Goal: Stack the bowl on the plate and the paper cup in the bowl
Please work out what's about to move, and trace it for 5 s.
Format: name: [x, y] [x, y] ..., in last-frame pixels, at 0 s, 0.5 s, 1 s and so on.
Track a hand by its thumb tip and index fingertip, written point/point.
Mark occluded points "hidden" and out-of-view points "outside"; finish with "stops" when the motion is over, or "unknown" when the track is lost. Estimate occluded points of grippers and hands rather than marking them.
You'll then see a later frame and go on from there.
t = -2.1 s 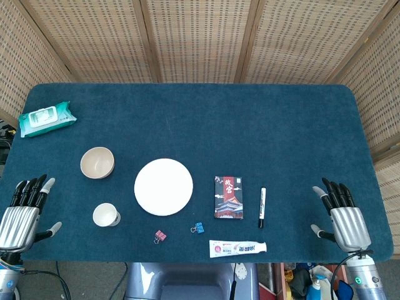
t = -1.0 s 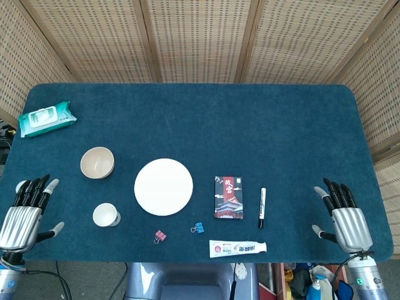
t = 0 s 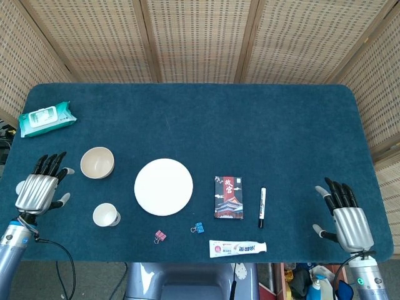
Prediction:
beige bowl: [97, 163] [97, 163] [97, 163] [97, 163] [97, 163] [95, 156] [114, 151] [149, 161] [165, 176] [167, 181] [163, 183]
left robot hand: [69, 194]/[73, 172] [73, 178]/[78, 159] [76, 182]/[81, 167] [84, 182]/[88, 168] [89, 178]/[93, 167] [88, 172]/[91, 161] [104, 166]/[107, 155] [138, 176]/[142, 166] [154, 189]/[159, 180] [155, 194]/[161, 184] [150, 195]/[157, 182]
right robot hand: [314, 226]/[316, 187] [314, 226]/[317, 187] [314, 224]/[317, 186] [314, 224]/[317, 186] [317, 223]/[321, 185] [317, 224]/[321, 185] [318, 223]/[323, 184] [320, 222]/[326, 183] [322, 221]/[328, 182] stops

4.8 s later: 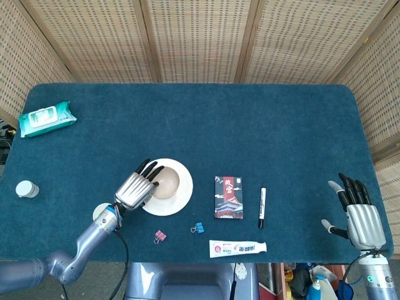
white paper cup: [106, 215] [106, 215] [106, 215] [106, 215] [106, 215] [106, 215] [106, 215] [107, 214] [109, 208] [119, 194] [148, 182]
left robot hand: [152, 195]/[158, 185] [146, 195]/[155, 178] [132, 196]/[141, 174] [103, 209]/[111, 189] [76, 236]/[84, 219] [74, 239]/[82, 226] [87, 230]/[93, 218] [96, 226]/[102, 214] [101, 219]/[106, 207] [110, 205]/[116, 193] [139, 192]/[145, 180]

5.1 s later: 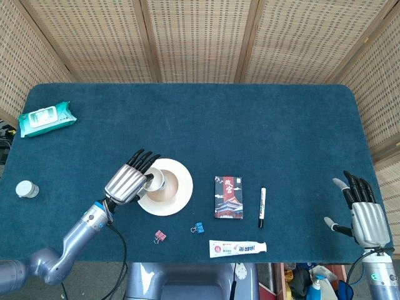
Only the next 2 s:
white paper cup: [154, 179] [164, 184] stops
left robot hand: [146, 190]/[152, 178] [157, 193]/[164, 183] [152, 198]/[162, 178] [146, 196]/[159, 163] [89, 221]/[96, 182]

